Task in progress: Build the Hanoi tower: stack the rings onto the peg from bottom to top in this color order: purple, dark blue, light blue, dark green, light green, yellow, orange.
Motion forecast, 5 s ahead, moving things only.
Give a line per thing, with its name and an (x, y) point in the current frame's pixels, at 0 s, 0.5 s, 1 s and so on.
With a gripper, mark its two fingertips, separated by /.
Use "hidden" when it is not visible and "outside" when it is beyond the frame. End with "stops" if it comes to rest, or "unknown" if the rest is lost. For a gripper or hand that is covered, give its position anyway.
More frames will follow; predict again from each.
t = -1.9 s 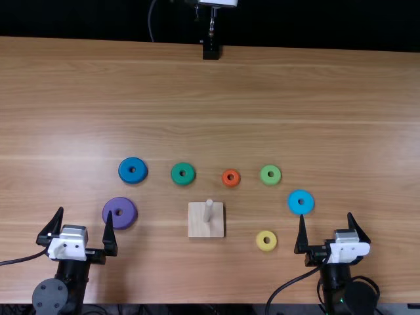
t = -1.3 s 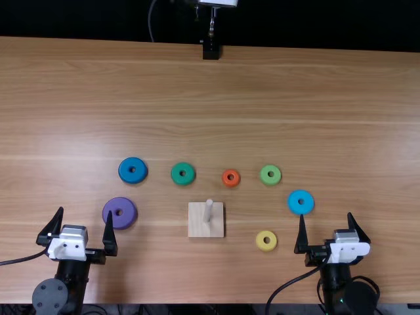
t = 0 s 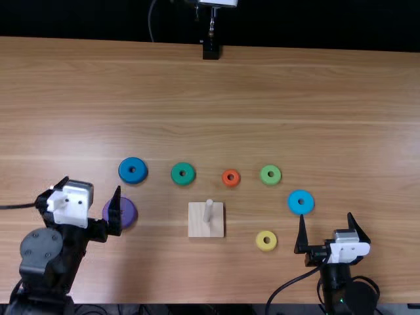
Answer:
purple ring: (119, 213) hidden hidden hidden (119, 213) (119, 213) (119, 213) (119, 213) hidden hidden (121, 201)
robot's left gripper: (70, 179)/(118, 187) (87, 188)/(129, 195) (104, 207)/(142, 217) (104, 207)/(142, 217) (97, 205)/(135, 215) (97, 208)/(135, 218) (98, 209)/(135, 219) (104, 211)/(141, 221) (109, 202)/(140, 210) (108, 188)/(141, 197) (99, 199)/(136, 210)

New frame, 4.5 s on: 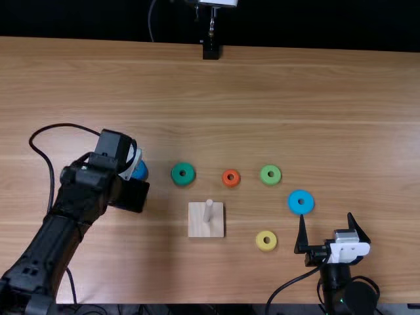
purple ring: hidden (121, 201) hidden (192, 197) (202, 196) (205, 199) (208, 201) (207, 201) (208, 202) (209, 203) (205, 219)
robot's left gripper: (107, 189)/(140, 197) (102, 196)/(138, 209) (143, 188)/(179, 207) (175, 186)/(210, 206) (184, 184)/(219, 204) (188, 187)/(223, 208) (191, 189)/(224, 210) (191, 189)/(224, 209) (193, 189)/(226, 210) (193, 190)/(227, 211) (191, 190)/(228, 213)

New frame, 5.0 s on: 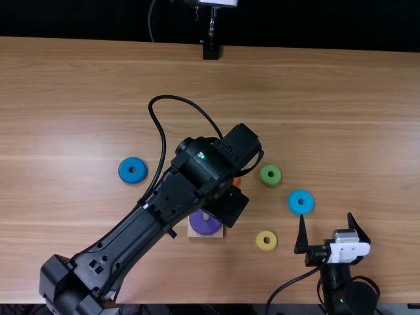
robot's left gripper: (191, 190)/(228, 213) (158, 155)/(201, 169) (103, 139)/(145, 144) (107, 147)/(146, 155) (110, 154)/(147, 164) (115, 162)/(150, 174) (115, 165)/(150, 176) (117, 166)/(148, 176) (123, 169)/(149, 178) (123, 170)/(152, 181) (151, 170)/(181, 183)

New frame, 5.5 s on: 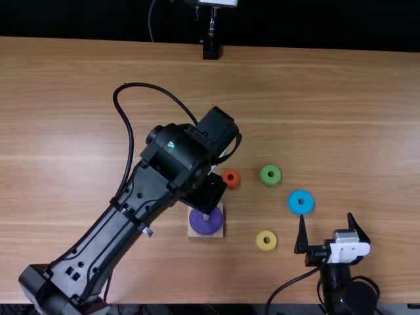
robot's left gripper: (177, 185)/(209, 200) (185, 192)/(216, 208) (186, 191)/(217, 207) (190, 193)/(220, 209) (190, 193)/(220, 210) (192, 197)/(222, 215) (193, 198)/(222, 215) (193, 199)/(222, 216) (186, 198)/(222, 219) (191, 144)/(233, 161) (93, 132)/(142, 134)

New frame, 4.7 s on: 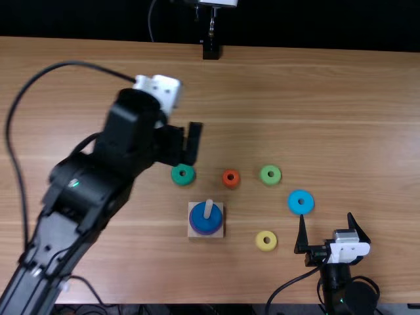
robot's left gripper: (154, 114)/(202, 126) (46, 170)/(94, 164) (64, 212)/(107, 209) (70, 210)/(112, 212) stops
robot's right gripper: (302, 214)/(348, 212) (302, 214)/(348, 212) (302, 215)/(348, 212) (302, 214)/(348, 212) (302, 214)/(348, 212) (302, 214)/(348, 212) (302, 215)/(348, 212) (302, 215)/(348, 212) (324, 207)/(379, 205) (307, 172)/(355, 166) (293, 178)/(335, 171)

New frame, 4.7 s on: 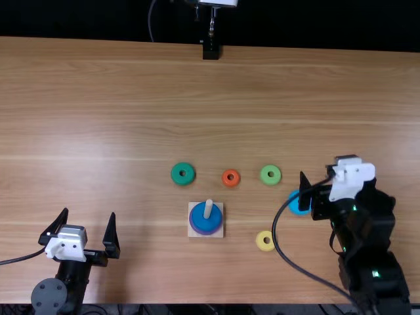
light blue ring: (301, 202) (301, 202) (301, 202) (301, 202) (301, 202) (301, 202) (302, 203) (303, 200) (300, 193) (289, 188) hidden
robot's right gripper: (302, 171)/(348, 164) (290, 187)/(330, 181) (283, 195)/(320, 193) (279, 195)/(316, 194) (278, 197)/(314, 195) (278, 198)/(314, 197) (287, 196)/(313, 196) (287, 192)/(312, 193) (285, 186)/(311, 183) (261, 196)/(286, 184) (227, 190)/(250, 171)

